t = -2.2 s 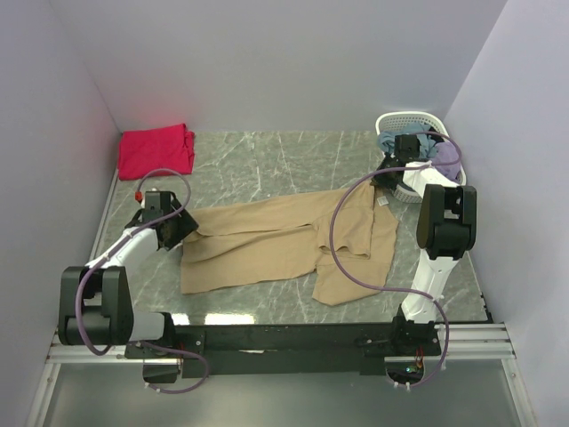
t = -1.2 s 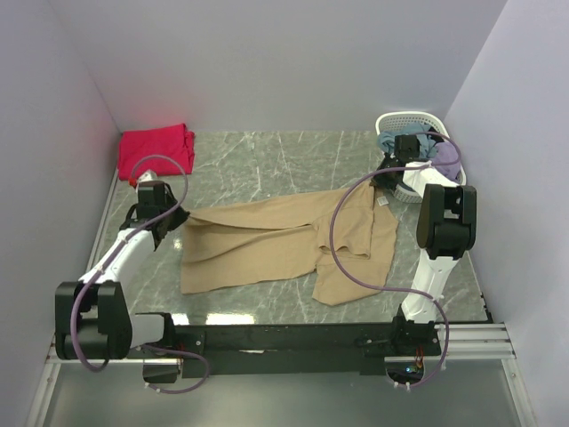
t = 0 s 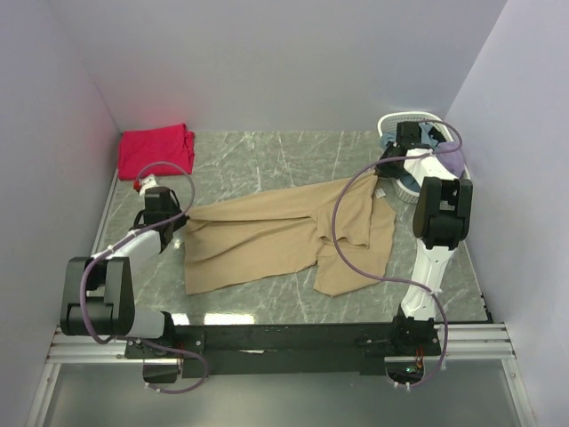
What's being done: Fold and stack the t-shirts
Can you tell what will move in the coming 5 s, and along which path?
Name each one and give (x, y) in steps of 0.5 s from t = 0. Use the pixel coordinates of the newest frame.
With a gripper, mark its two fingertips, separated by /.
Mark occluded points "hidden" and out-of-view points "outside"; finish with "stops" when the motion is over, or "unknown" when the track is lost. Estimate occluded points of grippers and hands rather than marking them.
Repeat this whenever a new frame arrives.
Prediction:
robot's left gripper: (181, 216)/(181, 216) (196, 236)/(197, 235) (172, 243)/(195, 224) (196, 217)/(216, 201) (206, 212)/(226, 197) (194, 203)/(216, 189) (184, 189)/(207, 177) (216, 190)/(239, 177) (221, 214)/(241, 198) (216, 223)/(235, 203) (209, 227)/(224, 205)
robot's right gripper: (377, 174)/(377, 174) (378, 175)/(378, 175) (375, 173)/(380, 175) (360, 172)/(366, 175) (349, 203)/(354, 206) (359, 207)/(364, 209) (366, 208)/(373, 211) (348, 199)/(356, 202) (345, 199)/(352, 202) stops

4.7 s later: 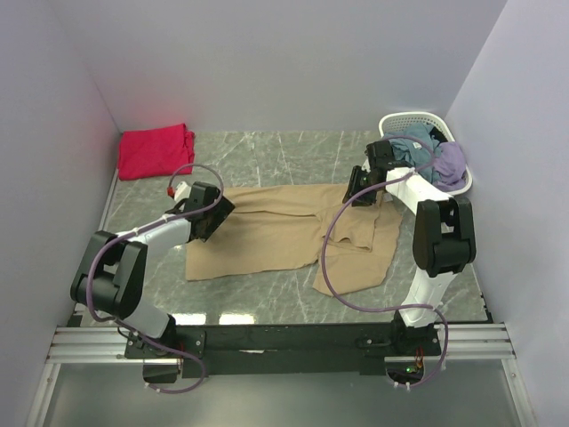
robot's left gripper: (212, 229)/(231, 208) (210, 223)/(224, 203) (216, 218)/(219, 214) (210, 222)/(218, 212) (206, 225)/(216, 210) (209, 219)/(211, 217) (204, 213)/(204, 213) (191, 215)/(207, 199) (184, 215)/(203, 199) (189, 209)/(204, 199) (196, 195)/(196, 195)

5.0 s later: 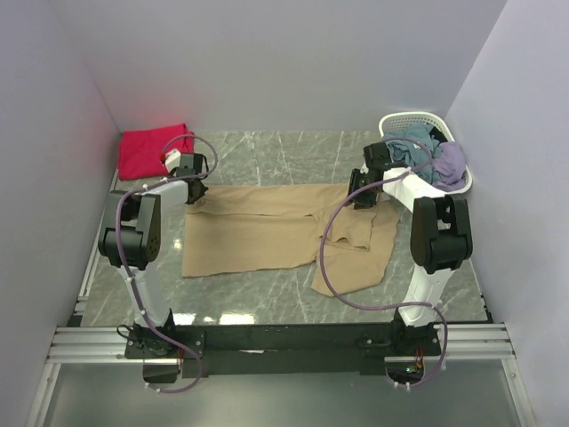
robot's left gripper: (194, 195)/(194, 195) (189, 183)/(189, 183) (183, 190)/(195, 183) (176, 195)/(197, 181) (183, 206)/(197, 196) (188, 204)/(192, 201) (187, 199)/(187, 199) (185, 202)/(185, 202) (176, 205)/(197, 189) (208, 189)/(225, 175) (209, 188)/(227, 175)
robot's right gripper: (345, 205)/(353, 207) (347, 211)/(355, 214) (350, 213)/(358, 216) (352, 212)/(360, 214) (352, 212)/(360, 214) (351, 212)/(360, 214) (351, 212)/(360, 214) (351, 212)/(359, 214) (353, 204)/(362, 206) (351, 199)/(360, 202) (351, 194)/(360, 198)

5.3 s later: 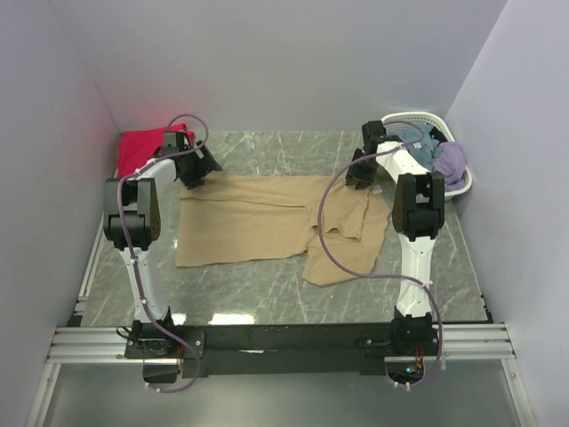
tan t-shirt: (284, 222) (280, 218) (276, 213) stops
robot's left gripper: (203, 184)/(220, 170) (197, 177)/(215, 163) (197, 191)/(220, 177) (170, 241)/(192, 221) (168, 251)/(189, 231) (169, 252)/(189, 231) (171, 261)/(191, 240) (171, 259)/(191, 237) (181, 255)/(181, 255) (173, 262)/(187, 243) (167, 269)/(176, 252)
robot's right gripper: (348, 184)/(356, 188) (345, 179)/(356, 184) (362, 175)/(375, 180) (359, 241)/(371, 249) (351, 259)/(362, 266) (342, 261)/(353, 268) (347, 260)/(360, 267) (340, 256)/(347, 260) (342, 260)/(342, 260) stops

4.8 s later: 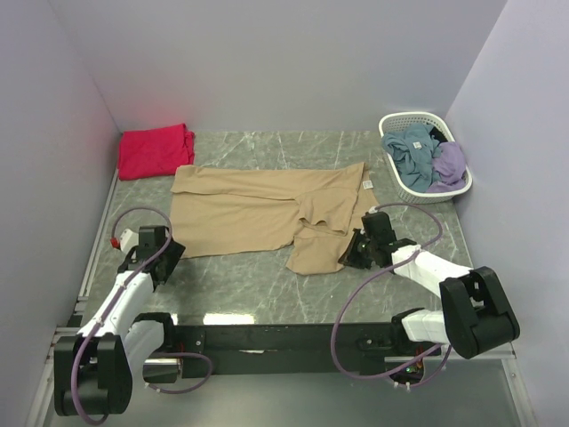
tan t-shirt: (276, 213) (276, 213) (276, 213) (274, 212) (273, 210) (273, 208) (272, 204) stops
robot's left gripper: (167, 270)/(179, 250) (169, 260)/(173, 253) (171, 253)/(171, 253) (168, 248)/(168, 248) (168, 240)/(168, 240) (170, 230)/(170, 230) (169, 219)/(169, 219) (171, 214)/(171, 214) (163, 216)/(181, 198) (168, 200)/(189, 180) (184, 213)/(206, 195)
robot's right gripper: (340, 261)/(340, 261) (340, 261)/(340, 261) (341, 262)/(341, 262) (342, 250)/(342, 250) (346, 238)/(346, 238) (349, 226)/(349, 226) (353, 216)/(353, 216) (356, 207)/(356, 207) (353, 197)/(366, 206) (355, 209)/(368, 217) (335, 233)/(348, 240)

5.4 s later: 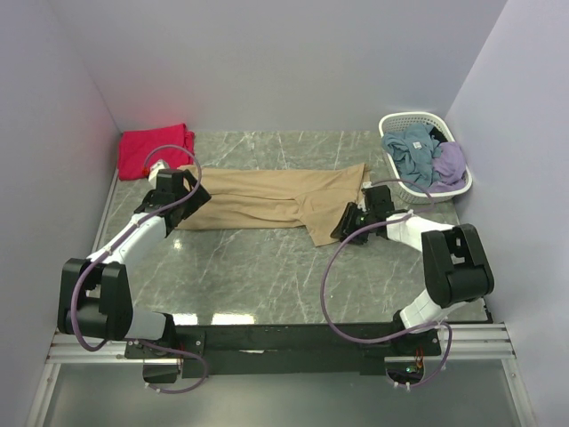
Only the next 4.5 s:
robot's left gripper: (184, 213)/(206, 195) (184, 215)/(207, 198) (190, 213)/(212, 196) (194, 213)/(216, 197) (198, 213)/(221, 197) stops
robot's right gripper: (331, 235)/(340, 239) (330, 222)/(330, 222) (322, 187)/(322, 187) (323, 174)/(333, 178) (331, 185)/(341, 190) (328, 193)/(338, 198) (327, 198)/(335, 203) (327, 199)/(335, 204) (326, 199)/(335, 204) (331, 200)/(331, 200)

